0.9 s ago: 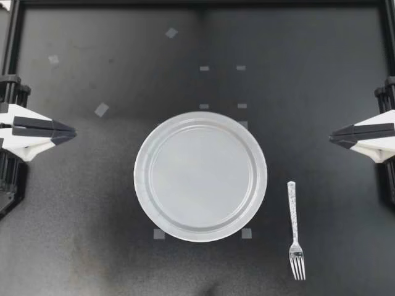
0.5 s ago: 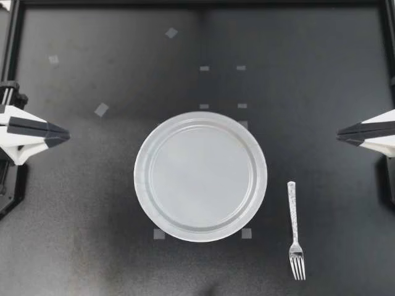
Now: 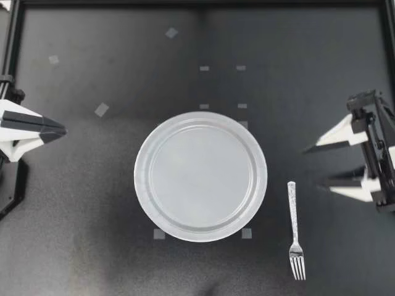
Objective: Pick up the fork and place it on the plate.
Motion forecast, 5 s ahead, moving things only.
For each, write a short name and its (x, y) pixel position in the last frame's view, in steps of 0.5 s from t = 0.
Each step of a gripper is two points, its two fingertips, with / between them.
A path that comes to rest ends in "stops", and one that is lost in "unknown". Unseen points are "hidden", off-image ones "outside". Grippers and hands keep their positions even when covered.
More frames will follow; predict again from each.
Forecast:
silver fork: (295, 232) (295, 232) (295, 232) (295, 232) (295, 232) (295, 232) (295, 232) (295, 232) (293, 232) (256, 212) (219, 191)
robot's left gripper: (59, 130)/(59, 130) (51, 123)/(51, 123) (50, 113)/(50, 113) (55, 117)/(55, 117) (57, 119)/(57, 119) (64, 120)/(64, 120) (66, 124)/(66, 124) (66, 124)/(66, 124) (66, 125)/(66, 125) (67, 127)/(67, 127) (95, 134)/(95, 134)
robot's right gripper: (317, 185)/(304, 140) (345, 209)/(322, 181) (314, 229)/(290, 210) (311, 240)/(281, 232) (312, 234)/(282, 227) (307, 231)/(277, 226) (306, 232)/(277, 226) (304, 232)/(280, 227) (304, 233)/(284, 230) (295, 235)/(286, 234) (228, 200)/(226, 198)

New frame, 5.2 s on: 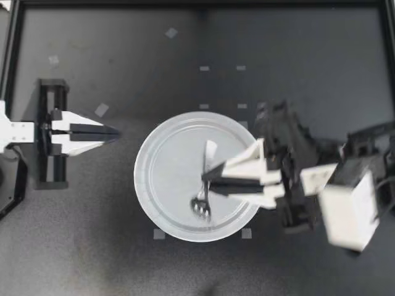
silver fork: (204, 183) (213, 136) (192, 121) (182, 111) (177, 111) (176, 111) (177, 109) (176, 109) (173, 124) (153, 167) (133, 206)
robot's left gripper: (118, 135)/(118, 135) (119, 113)/(121, 135) (142, 100)/(147, 151) (149, 82)/(160, 129) (151, 76)/(164, 121) (155, 91)/(160, 111) (156, 98)/(159, 106) (157, 97)/(159, 104) (155, 112)/(157, 118) (125, 179)/(124, 185) (92, 221)/(92, 225)
robot's right gripper: (210, 179)/(209, 175) (210, 134)/(210, 128) (192, 123)/(192, 118) (178, 108)/(179, 103) (176, 110)/(176, 105) (176, 108)/(176, 103) (175, 107)/(175, 102) (175, 106)/(175, 101) (181, 126)/(186, 79) (224, 139)/(226, 97) (227, 142)/(229, 100)

